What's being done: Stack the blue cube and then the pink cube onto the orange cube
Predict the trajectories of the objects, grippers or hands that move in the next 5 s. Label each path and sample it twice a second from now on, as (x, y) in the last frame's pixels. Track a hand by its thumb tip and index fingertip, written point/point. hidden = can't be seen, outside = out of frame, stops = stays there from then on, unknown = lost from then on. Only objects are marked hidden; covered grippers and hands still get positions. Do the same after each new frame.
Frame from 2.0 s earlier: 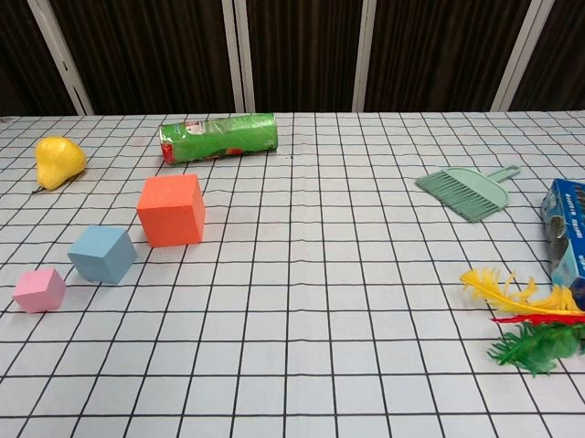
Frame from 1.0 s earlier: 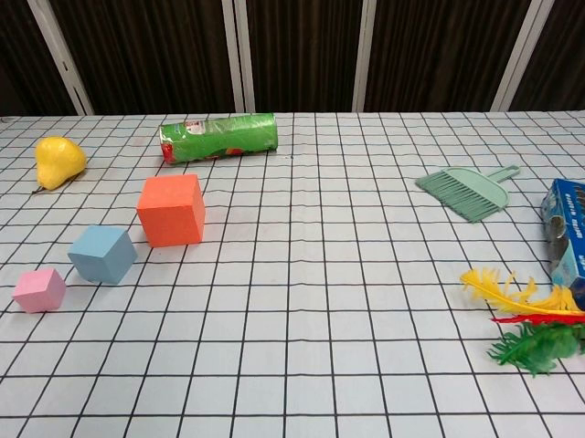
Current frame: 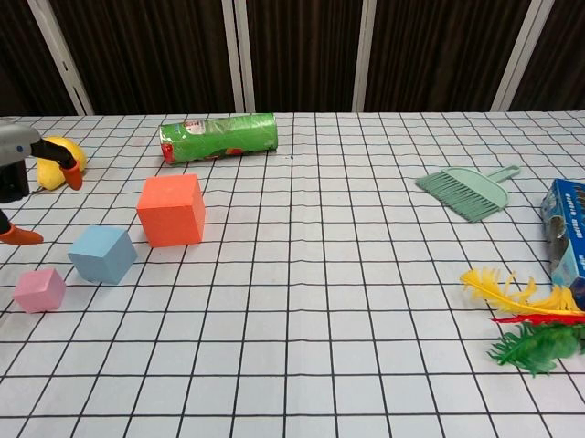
blue cube: (102, 255) (102, 255) (102, 255) (93, 250) (56, 183) (94, 143) (137, 163) (149, 166) (140, 168) (123, 165) (137, 166)
robot hand with orange fingertips: (42, 239)/(77, 189) (69, 260)/(99, 215) (90, 268)/(116, 226) (82, 263)/(103, 224) (41, 195)/(62, 152) (91, 153)/(100, 115) (137, 172)/(140, 137) (150, 176)/(153, 140) (140, 178)/(144, 143) (123, 175)/(129, 140) (137, 176)/(142, 140)

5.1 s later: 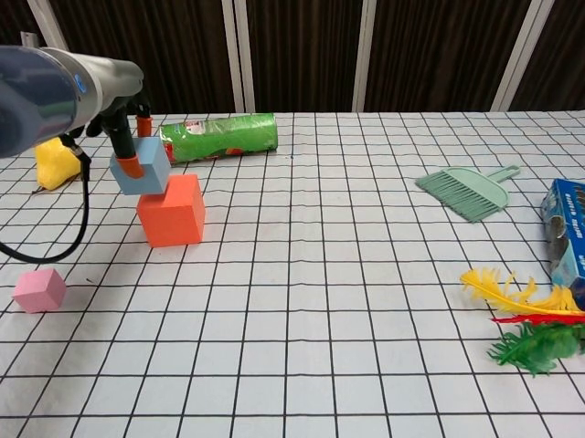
blue cube: (140, 166) (150, 174) (155, 173) (159, 174) stops
robot hand with orange fingertips: (140, 176)/(144, 140) (150, 185)/(155, 150) (156, 184)/(161, 147) (160, 185)/(165, 149) (160, 185)/(165, 147) (156, 182)/(165, 136) (142, 134)/(154, 87) (16, 94)/(42, 42) outside (0, 293)/(32, 247) (1, 295)/(22, 249)

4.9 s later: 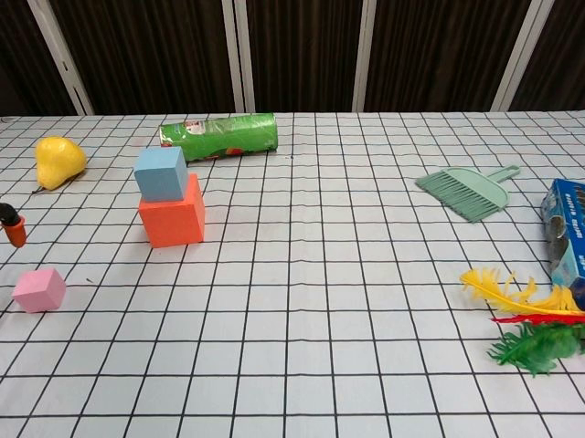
pink cube: (39, 290) (39, 290) (39, 290) (37, 282) (30, 258) (37, 201) (82, 130) (118, 131) (132, 133) (142, 137) (149, 143)
robot hand with orange fingertips: (0, 294)/(20, 246) (4, 302)/(28, 257) (17, 309)/(37, 270) (16, 295)/(36, 264) (11, 266)/(29, 239) (15, 209)/(33, 180) (64, 137)/(77, 111) (104, 136)/(113, 112) (118, 138)/(127, 114) (129, 142)/(137, 119) (137, 147)/(145, 124)

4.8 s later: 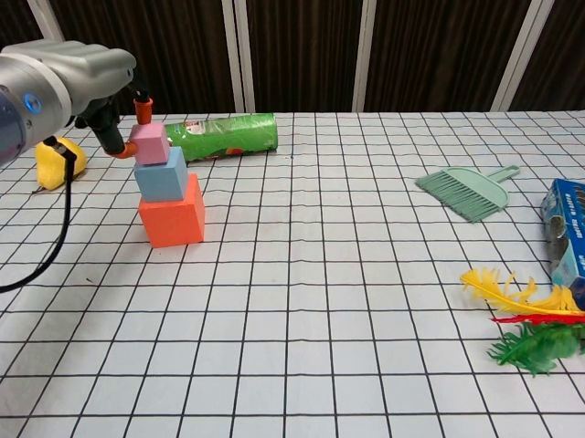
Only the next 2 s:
robot hand with orange fingertips: (136, 148)/(144, 125) (137, 147)/(145, 123) (133, 150)/(141, 127) (129, 156)/(146, 102) (74, 136)/(99, 63)

